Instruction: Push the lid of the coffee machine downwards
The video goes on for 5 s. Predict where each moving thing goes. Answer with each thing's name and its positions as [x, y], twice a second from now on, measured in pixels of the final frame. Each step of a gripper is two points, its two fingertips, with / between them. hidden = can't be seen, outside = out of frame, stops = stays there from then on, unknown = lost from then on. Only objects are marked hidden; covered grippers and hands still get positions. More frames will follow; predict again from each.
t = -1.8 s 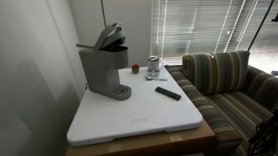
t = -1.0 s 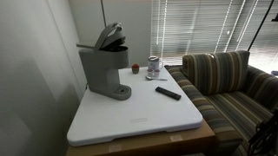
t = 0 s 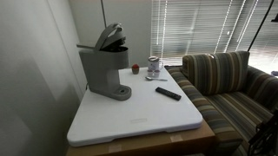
gripper: outside outside outside outside [119, 8]/[115, 8] [109, 26]/[107, 26] [100, 38]/[100, 38] [108, 6]/[108, 6] outside outside [121, 4]/[121, 4]

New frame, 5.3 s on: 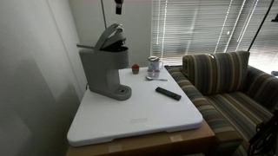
gray coffee machine lid: [111, 38] [111, 38] [111, 38] [112, 41] [113, 45] stops
gripper: [118, 15]/[118, 15] [116, 23]/[116, 23] [117, 24]/[117, 24] [121, 30]/[121, 30] [121, 36]/[121, 36] stops

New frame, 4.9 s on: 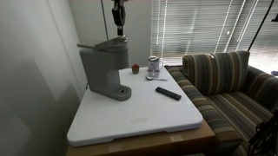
gripper: [120, 36]/[120, 36] [120, 35]/[120, 35] [119, 34]/[119, 34] [119, 34]/[119, 34] [120, 35]/[120, 35] [120, 37]/[120, 37] [121, 40]/[121, 40] [120, 46]/[120, 46] stops

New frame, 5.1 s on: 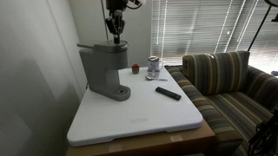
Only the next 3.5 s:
gripper: [117, 44]/[117, 44] [116, 43]/[116, 43] [117, 42]/[117, 42] [119, 43]/[119, 43] [120, 42]/[120, 42] [121, 40]/[120, 40] [118, 32]/[118, 32] [115, 23]/[115, 23]

